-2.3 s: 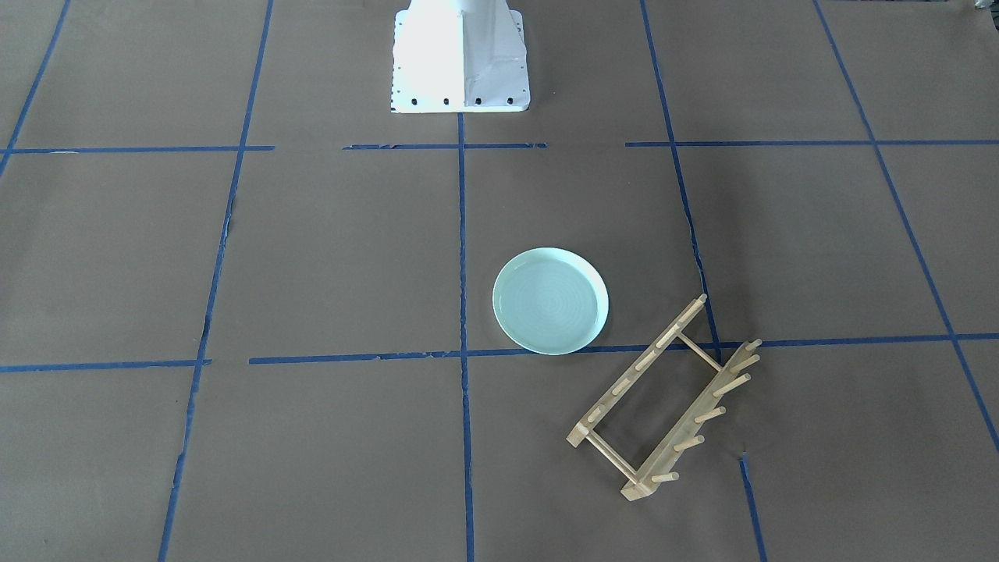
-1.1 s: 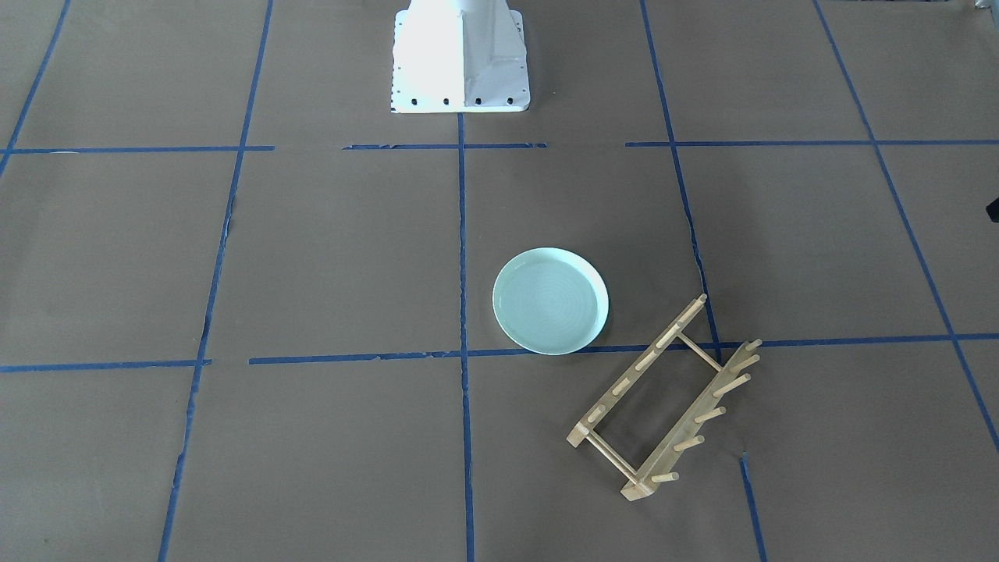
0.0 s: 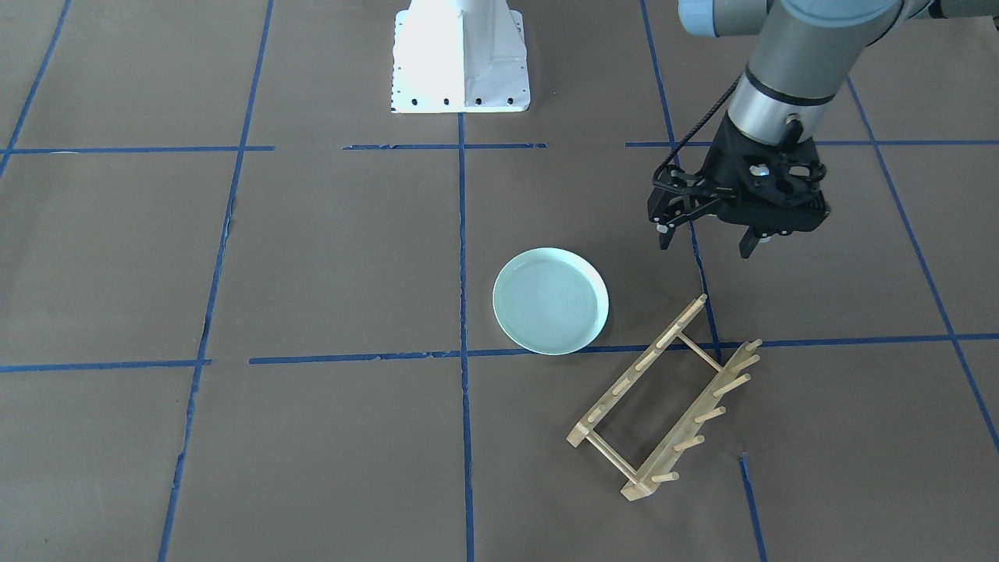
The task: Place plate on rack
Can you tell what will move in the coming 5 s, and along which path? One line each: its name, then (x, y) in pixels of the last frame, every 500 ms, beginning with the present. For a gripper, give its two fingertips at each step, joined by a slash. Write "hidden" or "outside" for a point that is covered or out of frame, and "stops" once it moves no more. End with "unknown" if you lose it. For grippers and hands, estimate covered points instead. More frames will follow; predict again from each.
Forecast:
light blue plate: (549, 301) (549, 301) (549, 301) (549, 301) (549, 301) (550, 301) (551, 301) (563, 286) (577, 270) (657, 238) (704, 255)
robot's left gripper: (744, 252)/(669, 244) (667, 269)/(597, 264) (587, 264)/(525, 266) (544, 278)/(489, 282) (535, 287)/(482, 290) (532, 290)/(482, 292) (514, 293)/(493, 294) (501, 290)/(498, 290) (520, 264)/(518, 264) (601, 209)/(599, 209) (690, 224)/(688, 224)

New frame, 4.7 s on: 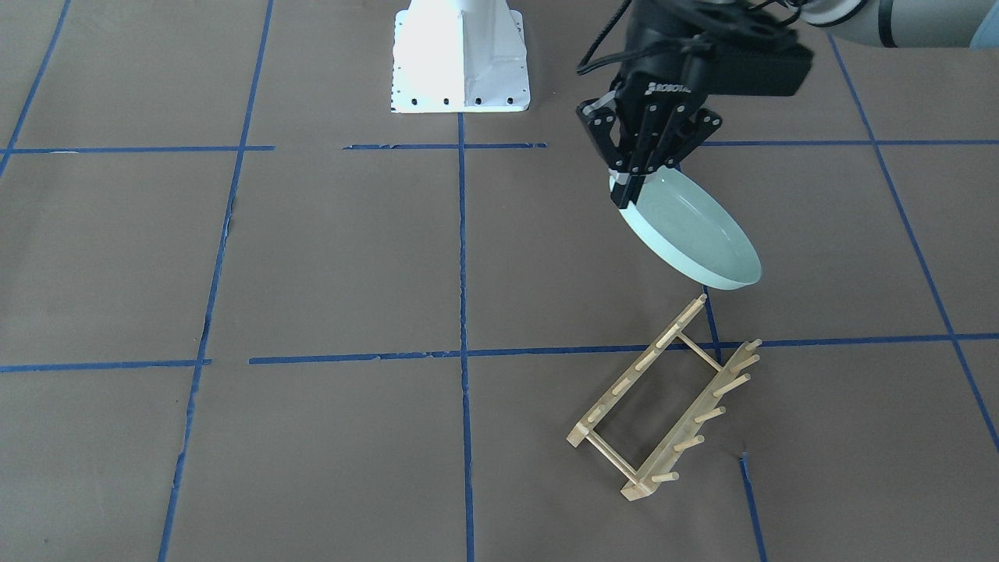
light blue plate: (685, 226) (714, 272) (743, 317) (759, 358) (737, 387) (715, 416) (696, 424) (680, 411) (670, 411) (662, 417) (653, 424)
robot's left gripper: (635, 203)/(633, 204) (707, 243)/(706, 243) (748, 267)/(748, 266) (800, 336)/(800, 335) (754, 400)/(755, 400) (729, 409)/(730, 409) (711, 395)/(711, 394) (696, 389)/(696, 389) (686, 397)/(686, 397) (685, 404)/(685, 404) (687, 410)/(687, 410)

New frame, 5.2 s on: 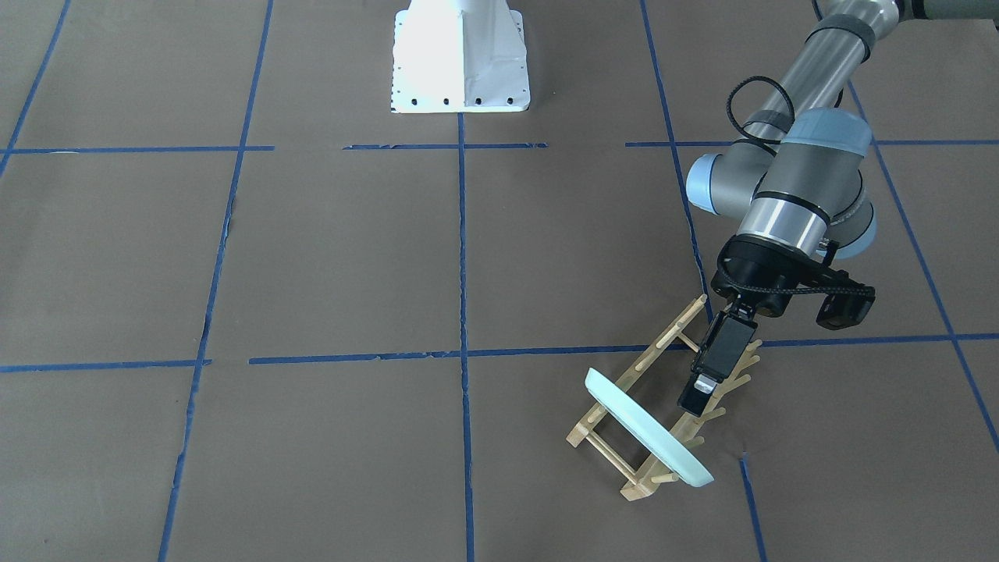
robot's left gripper: (688, 412)/(690, 413) (691, 403)/(696, 404) (714, 404)/(697, 395) (772, 386)/(710, 373) (902, 386)/(810, 375) outside/(915, 345) outside outside outside outside outside

